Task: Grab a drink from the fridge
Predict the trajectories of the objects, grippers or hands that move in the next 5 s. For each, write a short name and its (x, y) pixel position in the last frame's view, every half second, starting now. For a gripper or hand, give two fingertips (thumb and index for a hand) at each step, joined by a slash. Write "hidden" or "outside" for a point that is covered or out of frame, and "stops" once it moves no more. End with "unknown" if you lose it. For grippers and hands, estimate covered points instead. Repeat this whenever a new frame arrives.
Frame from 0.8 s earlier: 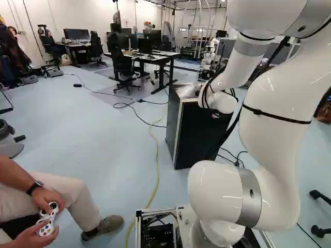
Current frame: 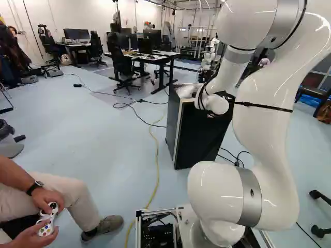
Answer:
white game controller: (48, 220) (48, 220) (48, 219) (48, 219) (47, 219) (46, 221) (42, 229) hidden hidden hidden hidden
hand on the left: (49, 221)/(57, 227) (49, 220)/(57, 227) (47, 221)/(58, 225) (44, 228)/(58, 226) (46, 226)/(57, 226) (46, 227)/(56, 228) (44, 237)/(53, 237) outside outside outside outside
hand on the right: (51, 212)/(60, 211) (50, 213)/(60, 211) (53, 206)/(60, 212) (52, 208)/(60, 212) (52, 208)/(60, 213) (51, 210)/(59, 214) (52, 216)/(57, 220) (34, 241)/(42, 239) (8, 244)/(31, 227) outside outside
robot's right gripper: (196, 92)/(214, 94) (194, 90)/(212, 91) (194, 89)/(211, 90) (194, 88)/(211, 91) (199, 88)/(205, 89) (200, 86)/(206, 87) (200, 83)/(206, 84) (199, 83)/(205, 84) (195, 84)/(201, 85) (189, 87)/(196, 88) (183, 95)/(190, 95)

